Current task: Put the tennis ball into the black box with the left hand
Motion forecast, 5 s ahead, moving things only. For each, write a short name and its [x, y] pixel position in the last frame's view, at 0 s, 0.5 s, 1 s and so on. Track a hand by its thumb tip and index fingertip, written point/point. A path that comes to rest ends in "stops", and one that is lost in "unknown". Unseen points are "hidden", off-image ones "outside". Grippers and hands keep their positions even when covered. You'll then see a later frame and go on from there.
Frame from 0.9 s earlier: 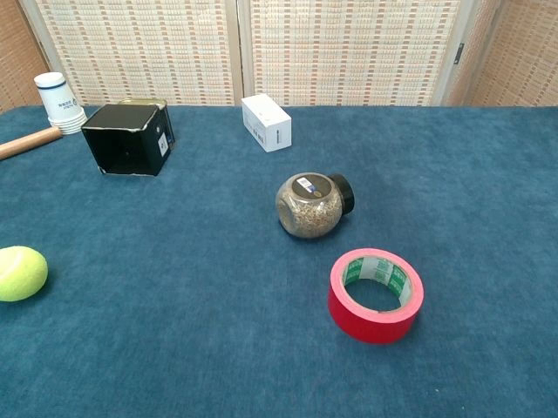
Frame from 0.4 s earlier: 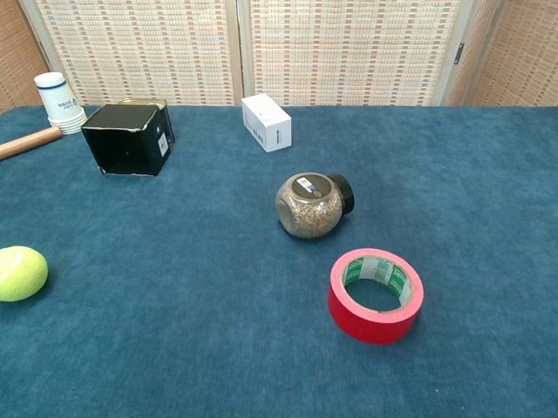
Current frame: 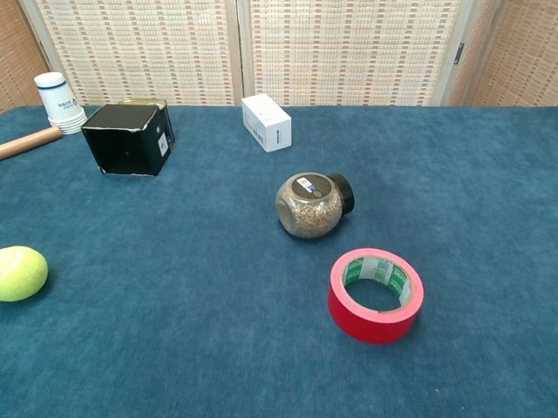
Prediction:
yellow tennis ball: [17, 273] [17, 273] [17, 273] [17, 273] [17, 273] [24, 261] [38, 238] [61, 217] [77, 199] [123, 156] [122, 155]
left robot hand: outside outside outside outside [17, 343]/[4, 341] [31, 310]/[12, 311] [48, 271]/[25, 273] [76, 249]/[49, 250] [83, 222]/[57, 221] [121, 185]/[120, 148] [127, 185]/[133, 141]

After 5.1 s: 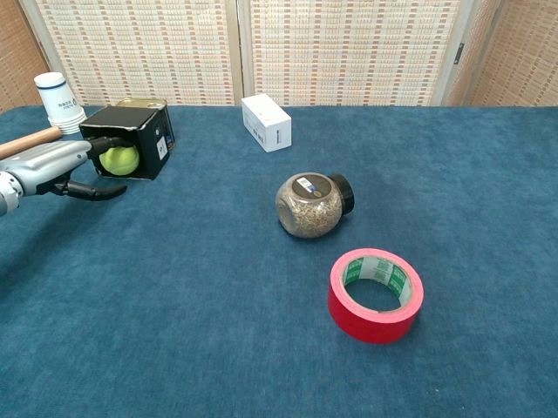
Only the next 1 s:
left robot hand: [126, 187]/[133, 144] [112, 177]/[118, 132] [57, 177]/[59, 152]

